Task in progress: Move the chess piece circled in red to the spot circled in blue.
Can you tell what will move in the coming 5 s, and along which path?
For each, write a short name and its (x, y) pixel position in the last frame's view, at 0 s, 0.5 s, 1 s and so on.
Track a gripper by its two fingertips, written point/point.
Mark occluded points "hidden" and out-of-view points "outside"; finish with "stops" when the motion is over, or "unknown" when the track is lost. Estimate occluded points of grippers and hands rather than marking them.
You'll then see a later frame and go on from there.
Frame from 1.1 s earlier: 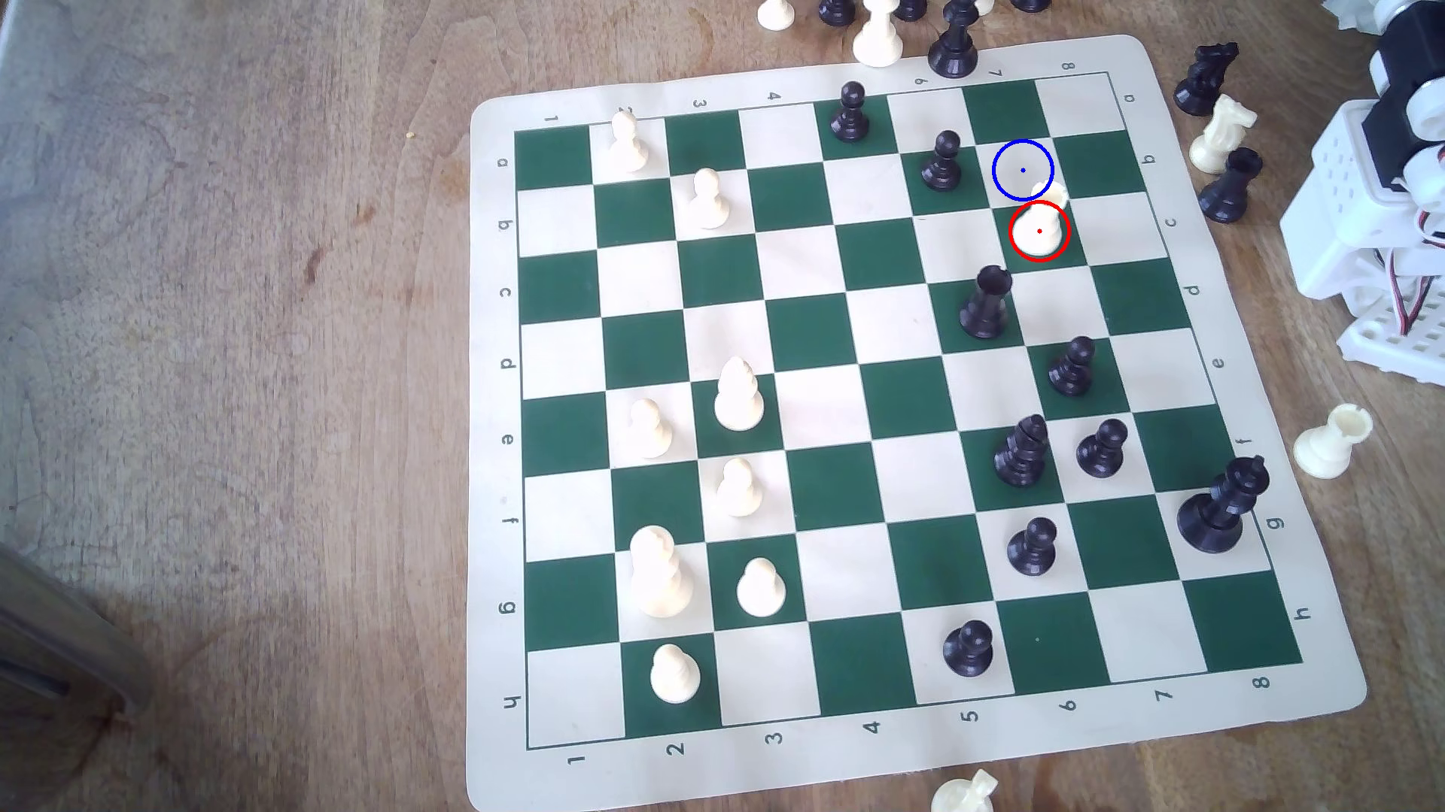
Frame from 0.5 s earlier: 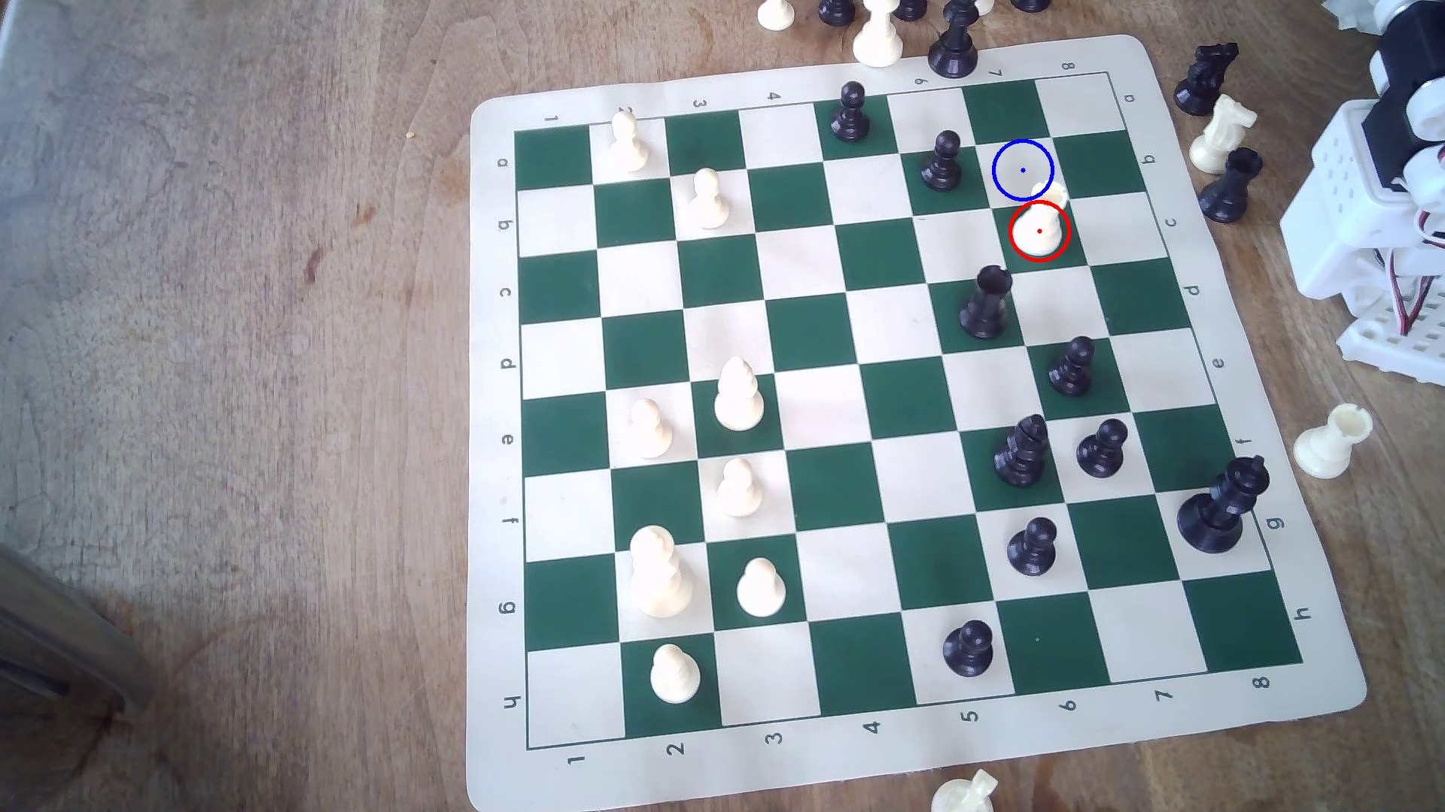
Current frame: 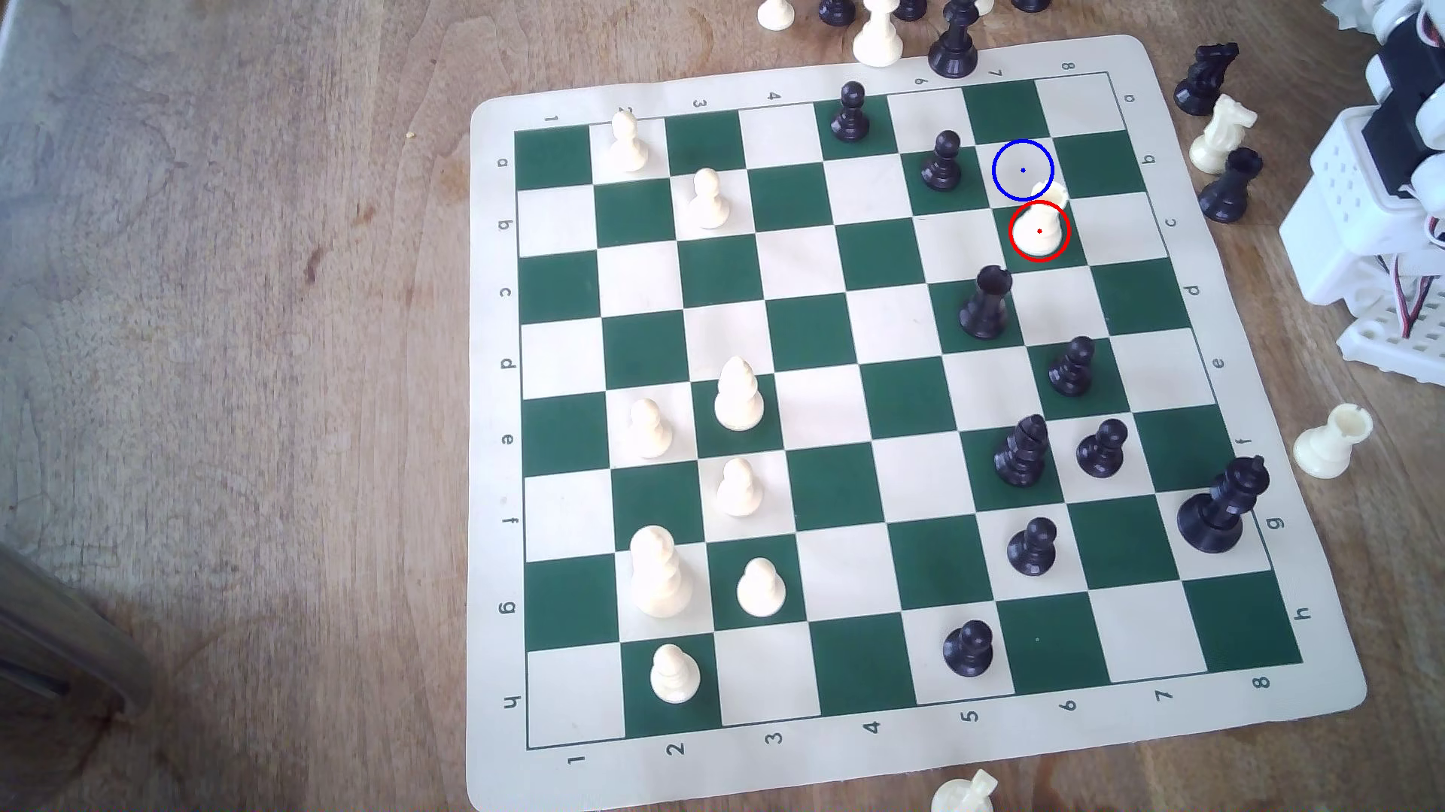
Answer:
white chess rook: (1041, 219) (1041, 219) (1041, 219) (1041, 219) (1041, 219) (1041, 219) (1041, 219) (1041, 219) (1041, 219) (1042, 217) (1049, 184)
gripper: outside outside (1050, 132)/(1051, 142) (1055, 159)/(1055, 182) (1043, 155)/(1041, 195) (1059, 175)/(1057, 220) (1034, 186)/(1030, 231) (1033, 196)/(1031, 234) (1027, 197)/(1026, 222) (1029, 197)/(1028, 219) (1047, 200)/(1046, 212)

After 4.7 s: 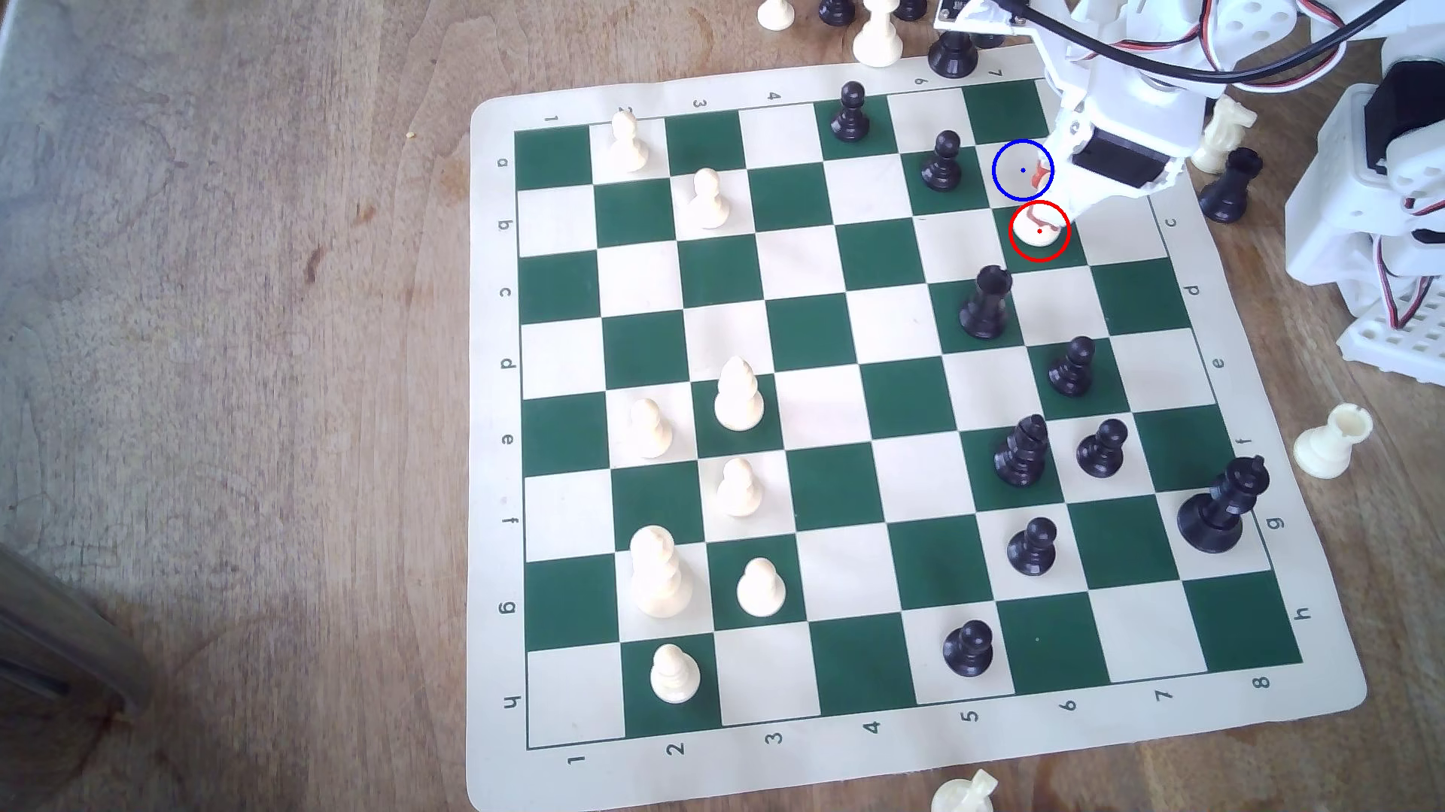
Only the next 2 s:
white chess rook: (1043, 212) (1052, 165) (1042, 159) (1032, 152) (1026, 155)
gripper: (1030, 197)/(1029, 208) (1042, 147)/(1041, 159) (1004, 68)/(1000, 79) (1016, 128)/(1014, 138) (1010, 136)/(1008, 146)

